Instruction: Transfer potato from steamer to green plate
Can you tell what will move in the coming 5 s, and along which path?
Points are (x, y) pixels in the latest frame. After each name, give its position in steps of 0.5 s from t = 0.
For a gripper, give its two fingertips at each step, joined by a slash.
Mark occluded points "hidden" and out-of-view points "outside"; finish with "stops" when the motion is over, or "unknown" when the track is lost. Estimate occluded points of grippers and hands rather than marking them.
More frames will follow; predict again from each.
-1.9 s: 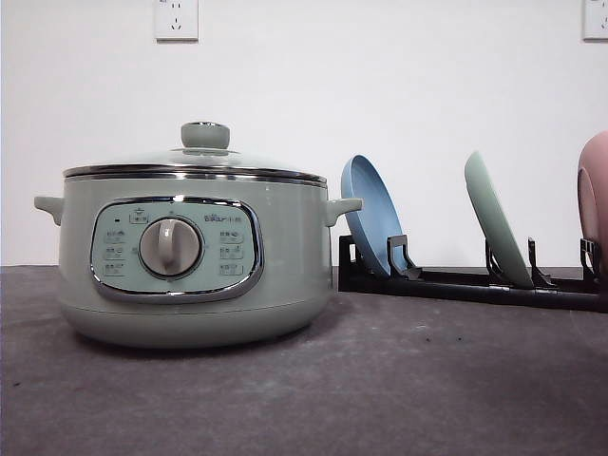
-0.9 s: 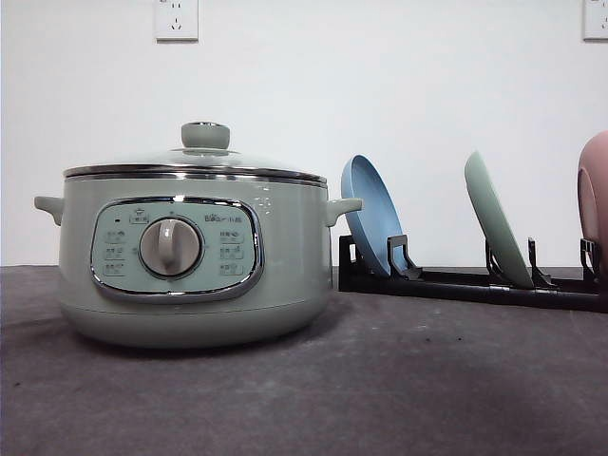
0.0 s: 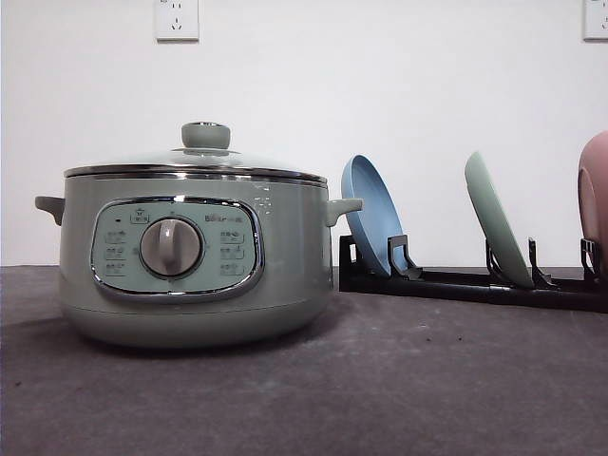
green plate: (498, 219) (498, 219) (498, 219) (498, 219) (498, 219) (498, 219) (498, 220) (498, 221) (499, 202) (509, 107) (525, 18)
robot's right gripper: outside outside outside outside (444, 2)/(487, 44) (441, 95)/(484, 119) (445, 153)/(478, 171) (461, 161)/(467, 164) (461, 161)/(461, 161) (462, 49)/(462, 49) outside

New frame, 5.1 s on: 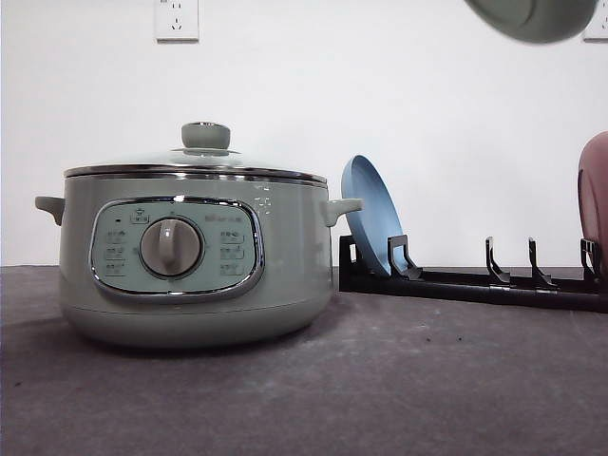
green plate: (528, 0) hidden (570, 43) (533, 213) (503, 351) (498, 359) (494, 369) stops
robot's left gripper: outside outside outside outside outside outside outside outside outside outside (113, 15)/outside
robot's right gripper: outside outside outside (442, 188)/(442, 188) (428, 382)/(428, 381) (430, 406)/(431, 406) (393, 427)/(439, 380) (406, 117)/(459, 133) outside outside outside

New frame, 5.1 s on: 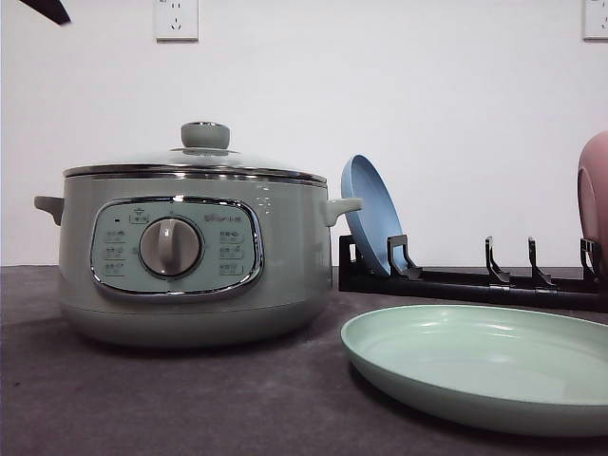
glass steamer lid: (196, 160) (196, 160) (196, 160) (196, 160) (197, 160) (198, 160) (177, 124) (155, 86) (131, 54) (84, 42) (26, 48)
robot's left gripper: (125, 34)/outside (197, 133)/(254, 115) (221, 145)/(275, 131) (231, 159)/(271, 149) (235, 160)/(253, 156) (243, 157)/(243, 157) (241, 147)/(241, 147) (222, 94)/(222, 94) (172, 33)/(172, 33) (121, 22)/(121, 22) (52, 29)/(52, 29)

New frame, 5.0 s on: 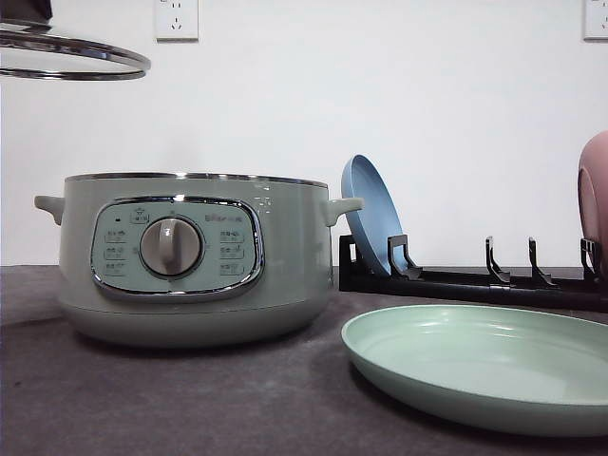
glass steamer lid: (26, 48) (2, 53) stops
orange-brown potato: hidden hidden hidden hidden hidden hidden hidden hidden hidden (228, 105) (241, 89)
robot's left gripper: (52, 29)/(52, 29) (22, 32)/(22, 32) stops
robot's right gripper: outside outside (226, 30)/(269, 61) (176, 128)/(214, 143) (169, 163)/(203, 171) (159, 210)/(197, 216) (163, 238)/(200, 244) (162, 246)/(199, 252) (177, 266)/(189, 268) (197, 183)/(209, 187) (262, 54)/(273, 60)

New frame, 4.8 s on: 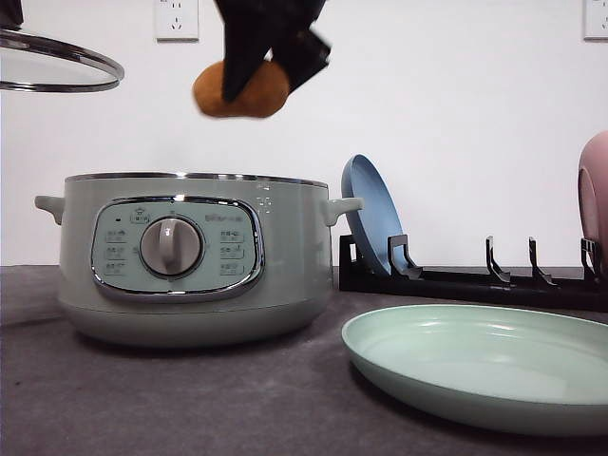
glass steamer lid: (0, 56) (0, 56) (0, 56) (0, 56) (0, 56) (0, 56) (0, 56) (0, 56) (0, 56) (11, 54) (87, 42)
orange-brown potato: (241, 89) hidden (501, 15) (518, 177) (523, 287) (514, 317) (513, 336) stops
robot's left gripper: (20, 34)/(20, 34) (20, 34)/(20, 34) (20, 34)/(20, 34) (20, 34)/(20, 34) (20, 34)/(20, 34) (20, 34)/(20, 34) (20, 34)/(20, 34) (20, 34)/(20, 34) (20, 34)/(20, 34) (34, 34)/(34, 34) (123, 26)/(123, 26)
robot's right gripper: (229, 107)/(240, 113) outside (482, 46)/(493, 58) (487, 266)/(505, 271) (492, 299)/(511, 304) (485, 333)/(504, 338) (476, 359)/(522, 370) (457, 255)/(528, 278) outside/(592, 33) outside outside

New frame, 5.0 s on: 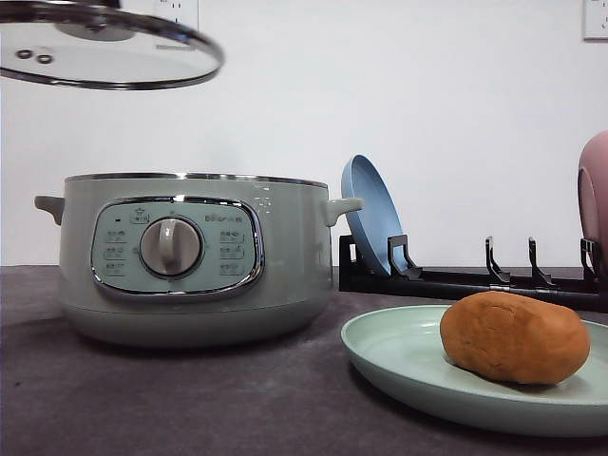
glass steamer lid: (87, 42) (148, 84) (187, 126) (194, 152) (199, 159) stops
robot's left gripper: (123, 26)/(123, 26) (210, 48)/(210, 48) (235, 109)/(235, 109) (241, 147)/(241, 147) (244, 158)/(244, 158) (232, 162)/(256, 158) (211, 111)/(259, 98) outside outside outside outside

